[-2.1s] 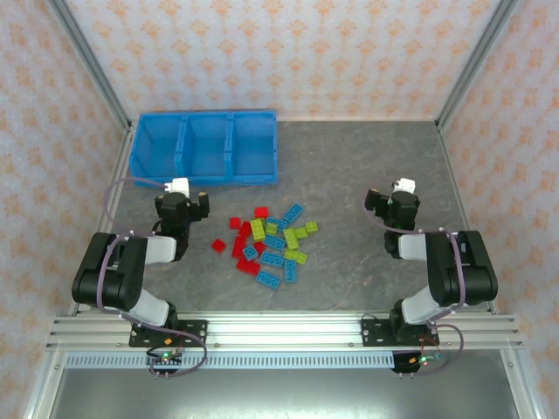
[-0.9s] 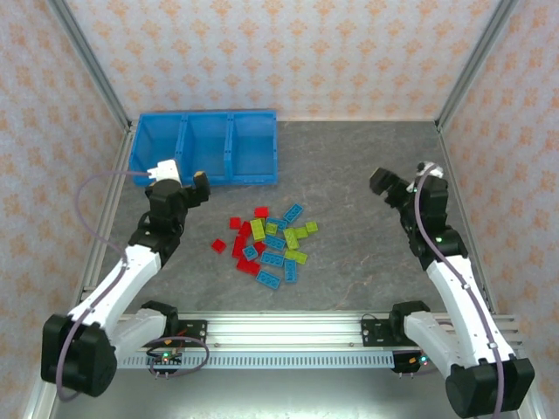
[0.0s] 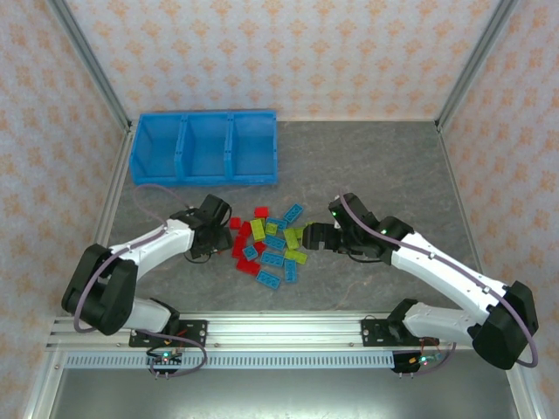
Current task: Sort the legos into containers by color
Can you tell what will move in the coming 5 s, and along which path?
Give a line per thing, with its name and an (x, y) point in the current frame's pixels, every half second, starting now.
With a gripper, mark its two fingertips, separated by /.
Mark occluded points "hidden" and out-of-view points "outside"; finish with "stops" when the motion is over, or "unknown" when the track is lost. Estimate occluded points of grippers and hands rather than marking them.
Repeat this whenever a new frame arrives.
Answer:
small red brick: hidden hidden hidden hidden (171, 156) hidden (175, 169) stops
long blue brick: (293, 213) (293, 213) (293, 213) (293, 213) (293, 213) (293, 213) (293, 213) hidden hidden hidden (260, 163)
robot's left gripper: (204, 249)/(225, 243) (213, 245)/(222, 242) (165, 159)/(173, 152) (153, 141)/(162, 134) (167, 142)/(181, 132) (228, 201)/(245, 208) (210, 206)/(237, 224) (201, 201)/(231, 219) (188, 196)/(222, 212) (186, 195)/(220, 210) (193, 198)/(228, 202)
robot's right gripper: (308, 239)/(338, 241) (308, 237)/(338, 241) (312, 226)/(342, 232) (331, 229)/(361, 237) (327, 224)/(358, 233) (290, 201)/(317, 208) (287, 206)/(305, 210) (291, 200)/(298, 201) (257, 136)/(265, 135) (245, 147)/(262, 144) (261, 148)/(282, 145)

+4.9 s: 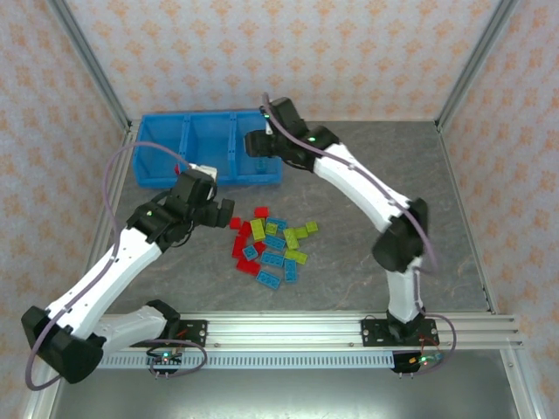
long green brick: (258, 230) (258, 230) (258, 230) (258, 230) hidden (214, 140) (214, 145) (214, 151) stops
robot's left gripper: (190, 197)/(225, 205) (232, 219)/(260, 214) (249, 227)/(264, 224) (252, 225)/(259, 223) (201, 142)/(208, 139) (198, 138)/(212, 132) (209, 158)/(225, 153) (208, 205)/(229, 214) (200, 203)/(229, 217) (194, 202)/(226, 217) (189, 200)/(222, 214)
robot's right gripper: (251, 144)/(271, 141) (312, 218)/(338, 215) (321, 231)/(349, 232) (320, 231)/(348, 233) (321, 229)/(349, 233) (327, 231)/(356, 234) (312, 220)/(342, 227) (268, 222)/(290, 224) (270, 226)/(284, 227) (272, 224)/(283, 225) (272, 212)/(282, 213)

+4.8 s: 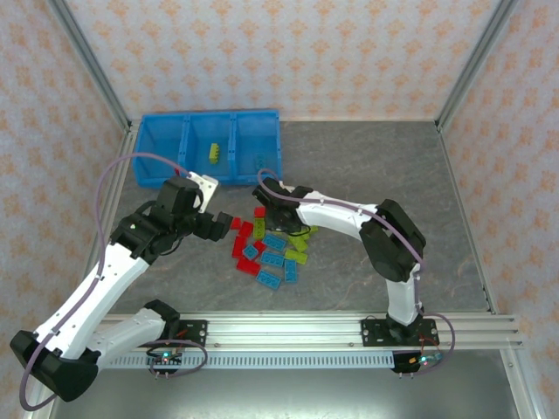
small red brick: (246, 230) (246, 230) (246, 230) (246, 230) (246, 230) (246, 230) (247, 230) (247, 236) (245, 239) stops
long red brick: (239, 247) (239, 247) (239, 247) (239, 247) (239, 247) (239, 247) (239, 247) (237, 252) (235, 257) stops
robot's left gripper: (193, 202)/(225, 216) (171, 197)/(208, 207) (159, 195)/(197, 201) (155, 195)/(194, 200) (192, 204)/(222, 198) (221, 214)/(240, 210) (225, 222)/(238, 220) (222, 229)/(242, 227) (223, 229)/(240, 229) (230, 226)/(238, 226) (172, 154)/(180, 150)
robot's right gripper: (274, 223)/(284, 224) (249, 166)/(259, 166) (211, 139)/(222, 137) (202, 136)/(223, 131) (286, 193)/(314, 185) (323, 235)/(349, 236) (323, 237)/(351, 240) (322, 238)/(349, 242) (320, 238)/(347, 242) (312, 239)/(339, 243) (305, 231)/(332, 235)

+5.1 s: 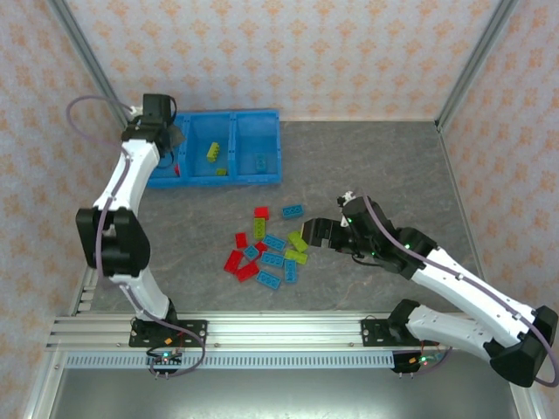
long blue brick: (292, 211) (292, 211) (292, 211) (293, 213) (287, 206) (272, 186) (257, 167) (251, 159) stops
robot's left gripper: (161, 143)/(169, 138) (159, 138)/(173, 129) (219, 173)/(237, 174) (226, 213)/(246, 229) (225, 210)/(247, 229) (188, 195)/(221, 209) (181, 194)/(216, 206) (182, 195)/(216, 206) (217, 212)/(245, 207) (249, 212)/(270, 209) (252, 214)/(264, 213)
robot's right gripper: (306, 230)/(332, 235) (317, 223)/(343, 230) (300, 209)/(333, 210) (277, 208)/(305, 203) (287, 211)/(303, 208) (259, 156)/(276, 151) (239, 141)/(264, 132) (267, 159)/(296, 149) (311, 237)/(340, 235) (313, 239)/(343, 241) (312, 239)/(340, 241)

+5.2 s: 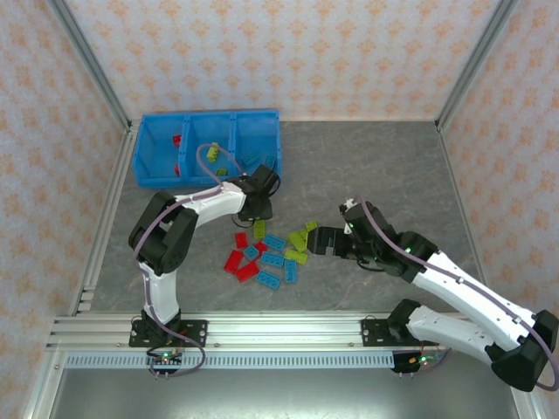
small green brick: (312, 227) (312, 227) (312, 227) (312, 227) (312, 227) hidden hidden hidden hidden (224, 156) (224, 156)
robot's left gripper: (251, 214)/(263, 213) (185, 152)/(197, 145) (152, 145)/(166, 133) (183, 159)/(202, 149) (223, 202)/(241, 211) (223, 207)/(241, 218) (206, 202)/(234, 217) (162, 193)/(200, 201) (159, 194)/(196, 199) (164, 192)/(201, 194) (222, 204)/(247, 200)
robot's right gripper: (311, 239)/(340, 242) (310, 235)/(337, 238) (314, 235)/(341, 238) (312, 230)/(341, 235) (301, 218)/(326, 224) (305, 222)/(317, 225) (299, 196)/(308, 197) (215, 155)/(223, 154) (207, 150)/(224, 146) (242, 161)/(268, 154) (304, 237)/(331, 233)

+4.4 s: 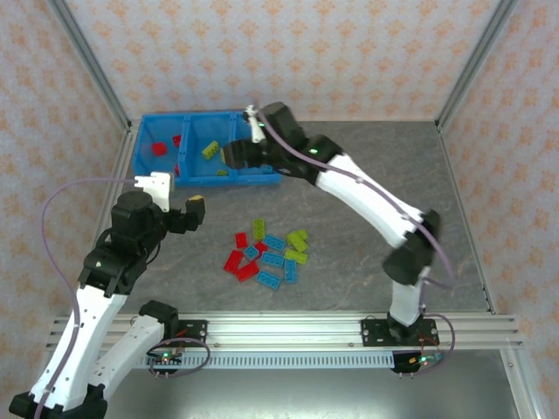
long green brick: (259, 229) (258, 229) (257, 230) (246, 214) (221, 174) (201, 141) hidden hidden hidden (213, 169) (213, 169)
robot's left gripper: (160, 193)/(197, 197) (213, 202)/(241, 197) (246, 219)/(264, 217) (253, 223)/(259, 223) (203, 151)/(211, 149) (192, 131)/(206, 128) (233, 157)/(249, 158) (181, 186)/(203, 193) (175, 192)/(199, 199) (187, 194)/(214, 205) (190, 194)/(217, 206)
robot's right gripper: (227, 154)/(251, 147) (299, 229)/(327, 223) (311, 240)/(339, 240) (311, 240)/(339, 240) (307, 236)/(335, 237) (316, 233)/(344, 236) (305, 236)/(332, 240) (245, 251)/(269, 244) (247, 252)/(255, 248) (256, 198)/(264, 196) (244, 151)/(259, 148)

